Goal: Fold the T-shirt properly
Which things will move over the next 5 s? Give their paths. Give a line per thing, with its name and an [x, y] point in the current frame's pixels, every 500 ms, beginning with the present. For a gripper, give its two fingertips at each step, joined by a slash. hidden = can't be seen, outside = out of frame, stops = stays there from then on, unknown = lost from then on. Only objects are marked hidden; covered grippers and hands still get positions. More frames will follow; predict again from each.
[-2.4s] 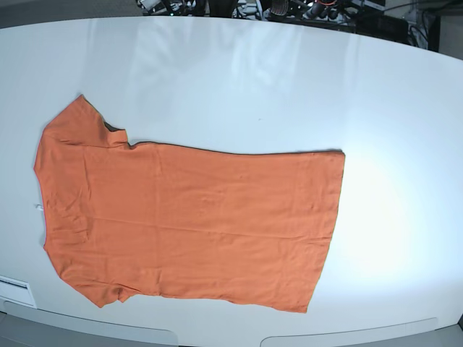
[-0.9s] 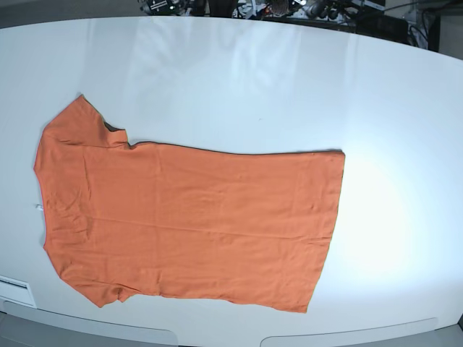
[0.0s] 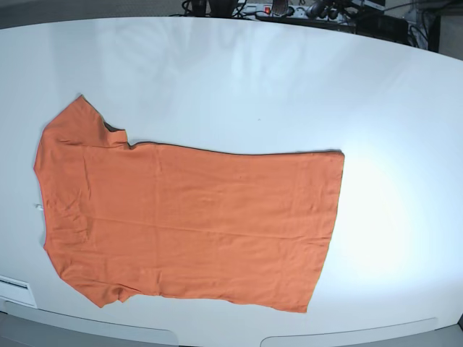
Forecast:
robot's left gripper: outside [306, 3]/[306, 3] [305, 59]/[305, 59] [327, 111]/[327, 110] [332, 125]/[332, 125] [336, 140]/[330, 121] [329, 164]/[329, 145] [314, 162]/[315, 147] [313, 157]/[313, 156] stops
robot's right gripper: outside outside [126, 27]/[125, 27] [136, 78]/[135, 79] [146, 90]/[144, 90] [147, 84]/[146, 85] [147, 82]/[146, 82] [146, 82]/[145, 83] [122, 87]/[97, 97] [102, 86]/[80, 100] [99, 102]/[83, 111]

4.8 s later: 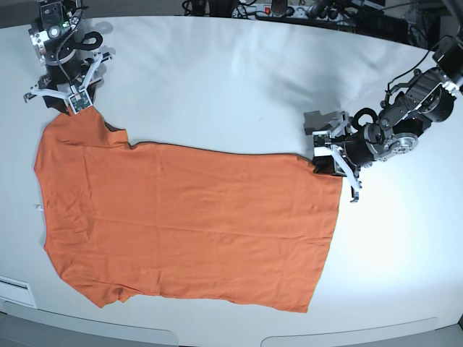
orange T-shirt: [182, 220] [182, 221] [184, 207] [185, 190] [182, 161] [180, 141] [179, 142] [179, 148] [179, 158] [178, 161] [177, 165]
robot's left gripper: [314, 157]/[314, 156] [313, 157]/[313, 156] [321, 151]/[322, 149] [322, 132]/[322, 131] [319, 92]/[319, 90] [321, 83]/[321, 82] [307, 99]/[307, 97] [303, 120]/[303, 119] [304, 136]/[304, 134] [311, 149]/[311, 148] [311, 162]/[310, 161]
robot's right gripper: [98, 94]/[80, 104] [87, 108]/[85, 109] [72, 108]/[70, 109] [69, 74]/[67, 75] [58, 49]/[57, 50] [44, 32]/[43, 33] [57, 85]/[56, 86] [63, 117]/[61, 119] [58, 132]/[57, 134] [56, 139]/[54, 140] [51, 146]/[49, 147]

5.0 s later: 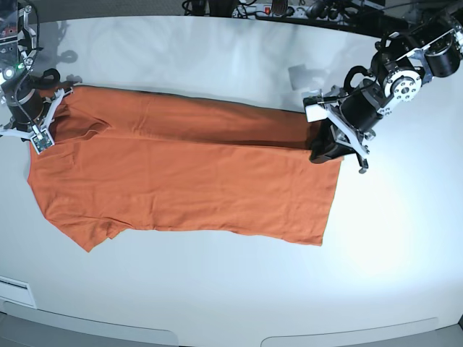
orange T-shirt: [177, 165] [177, 164] [177, 164] [177, 164] [178, 168] [179, 148] [182, 111] [182, 99] [181, 95] stops
robot's left gripper: [311, 162]/[310, 161] [320, 194]/[308, 174] [329, 211]/[329, 211] [293, 170]/[293, 169] [285, 153]/[285, 152] [288, 124]/[287, 123] [297, 87]/[297, 86] [299, 83]/[299, 83] [307, 112]/[307, 112] [354, 202]/[353, 202] [362, 200]/[342, 196]
robot's right gripper: [51, 146]/[49, 147] [53, 146]/[28, 155] [32, 154]/[31, 154] [59, 129]/[58, 129] [55, 115]/[55, 116] [61, 90]/[60, 91] [62, 43]/[61, 44] [57, 37]/[56, 38] [36, 79]/[30, 81] [28, 107]/[22, 109] [30, 109]/[17, 113]

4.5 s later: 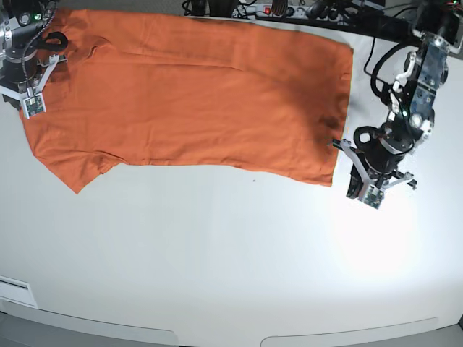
robot's left gripper: [354, 202]/[353, 202] [362, 200]/[342, 196] [321, 177]/[303, 168] [299, 165]/[298, 164] [333, 196]/[333, 196] [316, 193]/[316, 193] [356, 211]/[356, 211] [359, 184]/[342, 178] [333, 181]/[315, 174] [315, 166]/[315, 165] [322, 187]/[321, 186]
robot's right gripper: [28, 107]/[22, 109] [30, 109]/[17, 113] [29, 109]/[17, 113] [30, 126]/[17, 129] [39, 142]/[26, 145] [42, 146]/[27, 149] [46, 147]/[31, 149] [46, 146]/[31, 149] [46, 145]/[31, 148] [45, 145]/[30, 148] [46, 169]/[26, 173]

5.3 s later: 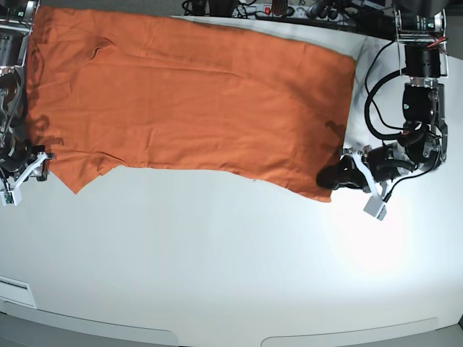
orange T-shirt: [182, 100] [182, 100] [182, 100] [182, 100] [183, 116] [186, 141] [187, 149] [188, 147] [193, 142] [192, 133] [191, 128]
robot's left gripper: [322, 186]/[321, 185] [321, 183]/[321, 182] [321, 183]/[321, 182] [321, 183]/[321, 183] [326, 207]/[325, 206] [328, 222]/[327, 221] [335, 236]/[334, 235] [329, 212]/[328, 211] [343, 201]/[343, 201] [344, 184]/[343, 184] [340, 161]/[339, 160]
robot's right gripper: [47, 182]/[30, 182] [62, 197]/[50, 192] [81, 189]/[71, 185] [78, 181]/[76, 181] [68, 208]/[67, 208] [70, 235]/[68, 235] [66, 251]/[65, 251] [74, 228]/[73, 228] [70, 190]/[69, 190] [72, 180]/[71, 181] [78, 152]/[77, 153]

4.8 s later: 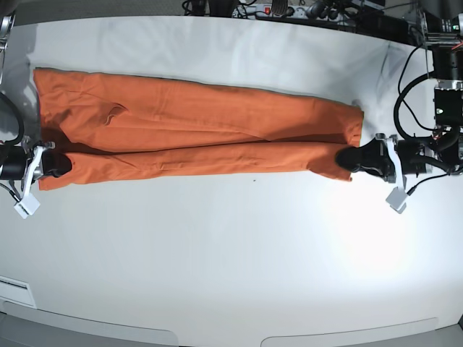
orange T-shirt: [191, 129] [192, 128] [192, 128] [192, 128] [192, 134] [192, 134] [192, 134] [192, 134] [191, 137] [182, 141] [158, 140]
robot's left gripper: [340, 165]/[340, 164] [340, 162]/[340, 161] [369, 169]/[358, 160] [375, 170]/[363, 160] [373, 163]/[358, 153] [400, 150]/[384, 149] [371, 145]/[357, 145] [338, 143]/[325, 142] [331, 156]/[330, 156] [310, 177]/[309, 176] [236, 166]/[235, 165]
robot's right gripper: [72, 171]/[71, 172] [74, 158]/[73, 159] [74, 171]/[62, 181] [93, 146]/[92, 147] stops

